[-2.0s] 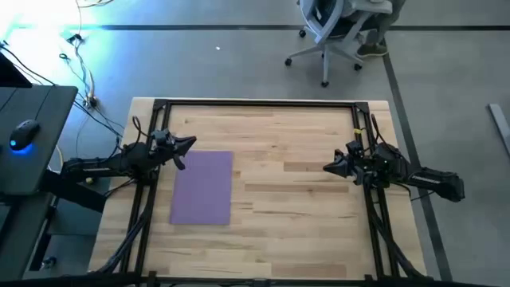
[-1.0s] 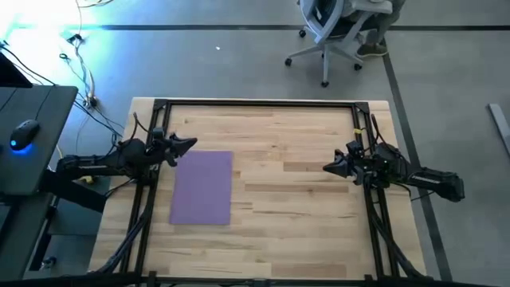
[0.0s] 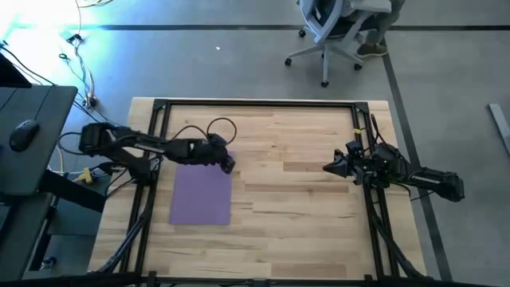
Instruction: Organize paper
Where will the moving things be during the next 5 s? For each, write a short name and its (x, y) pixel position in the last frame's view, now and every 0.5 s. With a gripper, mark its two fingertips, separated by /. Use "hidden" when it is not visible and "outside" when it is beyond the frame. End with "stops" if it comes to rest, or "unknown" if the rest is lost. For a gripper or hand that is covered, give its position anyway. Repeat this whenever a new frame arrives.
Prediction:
robot's left gripper: (225, 153)/(232, 158) (226, 155)/(233, 159) (232, 159)/(232, 159) (229, 155)/(229, 155) (218, 163)/(225, 168) (222, 167)/(223, 168) (225, 160)/(225, 160) (217, 161)/(219, 162) (193, 167)/(203, 170) (189, 170)/(201, 173) (191, 170)/(191, 170)
robot's right gripper: (323, 169)/(323, 169) (323, 169)/(323, 169) (323, 169)/(323, 169) (323, 169)/(323, 169) (323, 169)/(323, 169) (323, 169)/(323, 169) (323, 169)/(323, 169) (322, 166)/(322, 166) (321, 152)/(321, 152) stops

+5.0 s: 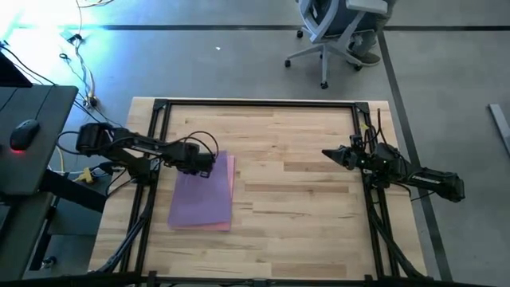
purple paper sheet: (200, 189) (206, 189) (247, 168) (282, 154) (290, 152) (288, 152) (290, 150) (294, 145) (300, 137) stops
robot's left gripper: (191, 170)/(191, 170) (196, 166)/(196, 166) (245, 142)/(245, 142) (283, 130)/(283, 130) (309, 134)/(309, 134) (310, 133)/(309, 138) (297, 148)/(297, 153) (303, 150)/(303, 150) (305, 140)/(305, 140) (299, 147)/(299, 147) (300, 148)/(300, 148)
robot's right gripper: (321, 151)/(321, 151) (321, 152)/(321, 152) (321, 154)/(321, 154) (342, 141)/(342, 141) (356, 146)/(356, 146) (354, 148)/(354, 148) (354, 146)/(354, 146) stops

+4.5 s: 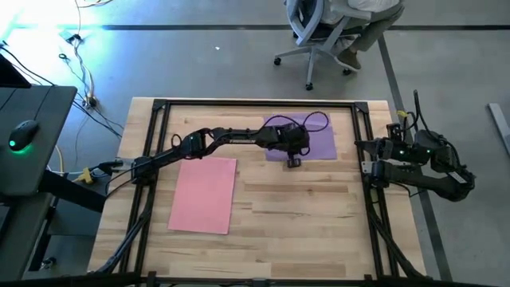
robot's left gripper: (299, 147)/(299, 147) (300, 148)/(300, 148) (283, 151)/(283, 152) (234, 167)/(236, 169) (195, 190)/(197, 191) (199, 198)/(200, 200) (206, 201)/(206, 201) (207, 202)/(207, 202) (208, 201)/(208, 201) (207, 190)/(207, 190) (198, 180)/(198, 180)
robot's right gripper: (354, 143)/(354, 143) (354, 143)/(354, 143) (353, 144)/(353, 144) (303, 154)/(303, 154) (250, 153)/(252, 151) (233, 161)/(237, 157) (242, 167)/(245, 163) (237, 166)/(240, 162) (237, 180)/(239, 175) (241, 184)/(241, 184) (244, 176)/(244, 176)

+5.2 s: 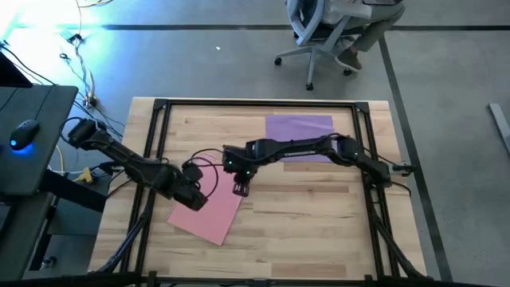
pink paper sheet: (210, 199) (210, 202) (210, 205) (214, 205) (214, 205) (218, 206) (223, 199) (224, 198) (225, 197) (226, 196) (245, 201)
purple paper sheet: hidden hidden hidden hidden hidden (220, 204) (223, 199) (224, 198) (223, 196) stops
robot's left gripper: (196, 189)/(196, 189) (200, 205)/(200, 205) (201, 206)/(201, 206) (194, 208)/(194, 208) (198, 216)/(198, 216) (205, 214)/(205, 214) (207, 210)/(207, 210) (207, 210)/(207, 210) (208, 209)/(208, 209) (203, 204)/(203, 204) (202, 196)/(202, 196)
robot's right gripper: (237, 184)/(237, 182) (226, 194)/(227, 181) (234, 194)/(234, 193) (233, 184)/(233, 184) (241, 184)/(243, 181) (234, 193)/(237, 187) (233, 197)/(234, 189) (253, 189)/(258, 178) (249, 196)/(251, 193) (248, 185)/(248, 185) (271, 181)/(271, 181)

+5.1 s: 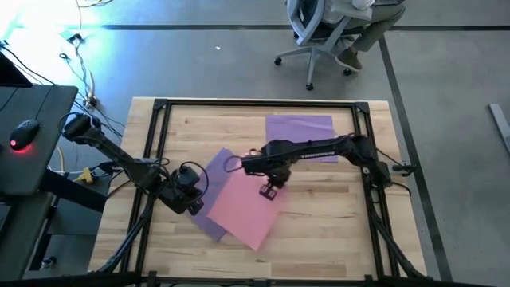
pink paper sheet: (249, 203) (287, 206) (310, 210) (312, 214) (312, 218) (307, 221) (304, 223) (305, 223) (305, 221) stops
robot's left gripper: (202, 192)/(202, 192) (203, 191)/(203, 191) (202, 193)/(202, 193) (203, 191)/(203, 191) (204, 189)/(204, 189) (204, 189)/(204, 189) (206, 190)/(206, 190) (226, 191)/(226, 191) stops
robot's right gripper: (282, 185)/(282, 185) (331, 207)/(331, 207) (342, 229)/(342, 229) (342, 235)/(342, 235) (342, 234)/(342, 234) (336, 237)/(344, 234) (328, 238)/(335, 236) (332, 237)/(332, 237) stops

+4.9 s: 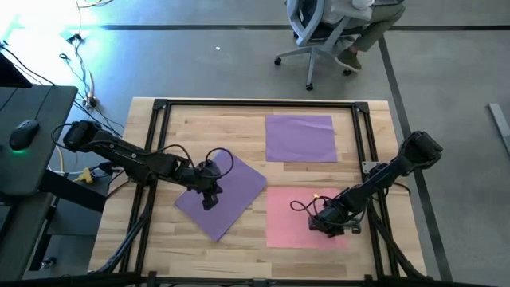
purple paper sheet: (221, 194) (221, 194) (221, 194) (221, 194) (221, 194) (221, 194) (221, 194) (220, 194) (219, 194) (220, 191) (223, 183)
robot's left gripper: (222, 191)/(222, 191) (222, 191)/(222, 191) (222, 191)/(222, 191) (222, 189)/(222, 189) (217, 184)/(217, 184) (205, 195)/(205, 195) (201, 193)/(201, 193) (201, 190)/(201, 190) (202, 192)/(202, 192) (202, 192)/(202, 192) (210, 174)/(210, 174)
robot's right gripper: (329, 236)/(329, 236) (329, 236)/(329, 236) (330, 235)/(330, 235) (328, 236)/(328, 236) (327, 237)/(329, 237) (293, 219)/(300, 218) (270, 172)/(277, 172) (255, 183)/(263, 183) (255, 185)/(259, 184) (256, 185)/(256, 185) (256, 137)/(256, 137)

